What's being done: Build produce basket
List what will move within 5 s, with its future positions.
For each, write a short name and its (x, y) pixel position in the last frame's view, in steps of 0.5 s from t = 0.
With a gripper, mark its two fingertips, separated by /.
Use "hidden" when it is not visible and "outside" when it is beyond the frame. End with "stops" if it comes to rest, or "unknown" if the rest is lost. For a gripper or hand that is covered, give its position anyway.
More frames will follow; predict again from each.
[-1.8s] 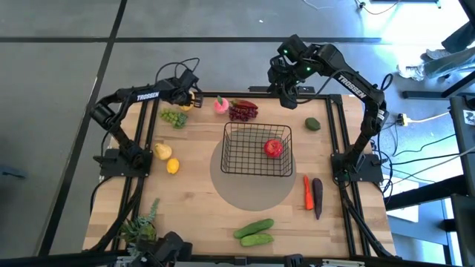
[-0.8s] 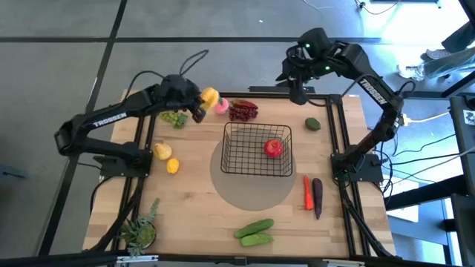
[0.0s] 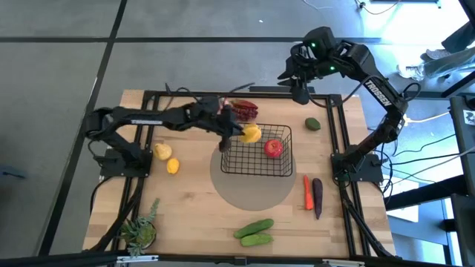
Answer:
yellow starfruit: (249, 133) (253, 146) (252, 145) (251, 144) (250, 145) (249, 145) (249, 145) (250, 149) (252, 153) stops
robot's left gripper: (246, 133)/(246, 133) (249, 144)/(249, 144) (248, 142)/(248, 143) (248, 139)/(248, 143) (250, 127)/(251, 132) (228, 104)/(230, 108) (226, 108)/(228, 113) (230, 122)/(230, 126) (222, 109)/(223, 114) (204, 102)/(207, 105) (196, 105)/(200, 107)

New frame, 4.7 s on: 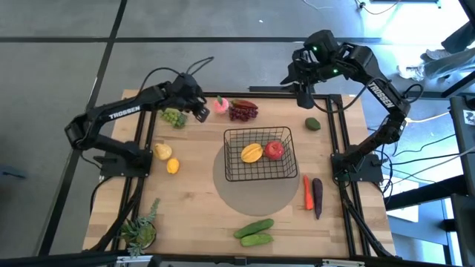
robot's left gripper: (201, 105)/(205, 108) (204, 101)/(208, 104) (214, 98)/(217, 99) (215, 94)/(218, 94) (216, 95)/(218, 95) (219, 98)/(222, 99) (221, 97)/(223, 98) (223, 98)/(224, 99) (224, 97)/(224, 97) (224, 89)/(224, 89) (225, 102)/(225, 102)

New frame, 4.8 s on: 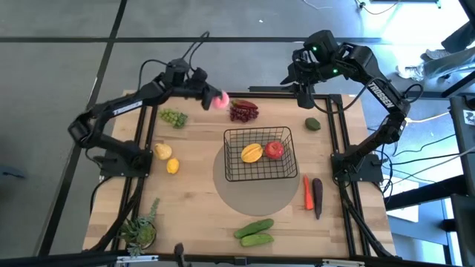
pink peach: (220, 99) (229, 129) (235, 139) (240, 149) stops
robot's left gripper: (222, 92)/(222, 92) (231, 123)/(231, 123) (241, 143)/(241, 143) (243, 145)/(243, 145) (240, 140)/(240, 140) (241, 142)/(241, 142) (240, 140)/(240, 141) (241, 135)/(242, 137) (235, 123)/(236, 126) (202, 124)/(204, 127) (171, 138)/(175, 139)
robot's right gripper: (281, 90)/(281, 85) (281, 89)/(281, 85) (280, 96)/(279, 92) (290, 112)/(288, 108) stops

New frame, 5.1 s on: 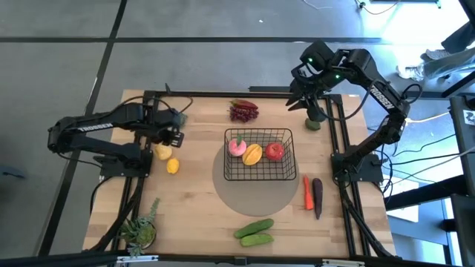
pale yellow pear: (163, 151) (163, 151) (163, 151) (163, 151) (163, 151) (167, 146) (177, 133) (196, 126) (225, 131) (235, 154) (238, 169)
robot's left gripper: (167, 141)/(170, 142) (156, 143)/(159, 144) (155, 147)/(159, 148) (156, 146)/(159, 147) (157, 146)/(158, 147) (158, 146)/(158, 146) (168, 133)/(168, 133) (195, 111)/(195, 111) (225, 123)/(225, 123) (237, 145)/(237, 145) (241, 165)/(241, 165)

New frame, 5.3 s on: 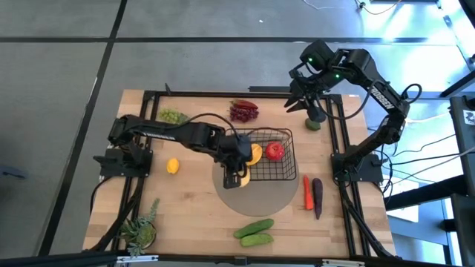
robot's left gripper: (243, 169)/(243, 169) (244, 164)/(244, 164) (240, 161)/(240, 161) (237, 164)/(237, 164) (236, 167)/(236, 167) (238, 168)/(238, 169) (238, 165)/(239, 169) (234, 152)/(236, 156) (213, 130)/(215, 133) (192, 129)/(195, 132) (179, 128)/(182, 131)
robot's right gripper: (287, 112)/(285, 108) (287, 112)/(285, 108) (287, 112)/(285, 108) (287, 112)/(285, 108) (287, 112)/(285, 108) (287, 112)/(285, 108) (287, 112)/(285, 108) (287, 112)/(285, 108) (290, 113)/(288, 109) (290, 113)/(288, 108) (298, 108)/(297, 104)

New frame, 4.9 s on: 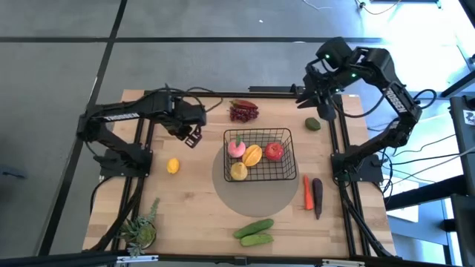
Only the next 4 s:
robot's right gripper: (297, 108)/(296, 104) (299, 108)/(299, 104) (309, 108)/(310, 104) (323, 138)/(326, 137) (315, 160)/(318, 159) (312, 169)/(315, 169) (308, 174)/(311, 174) (304, 177)/(307, 177) (307, 176)/(311, 175)

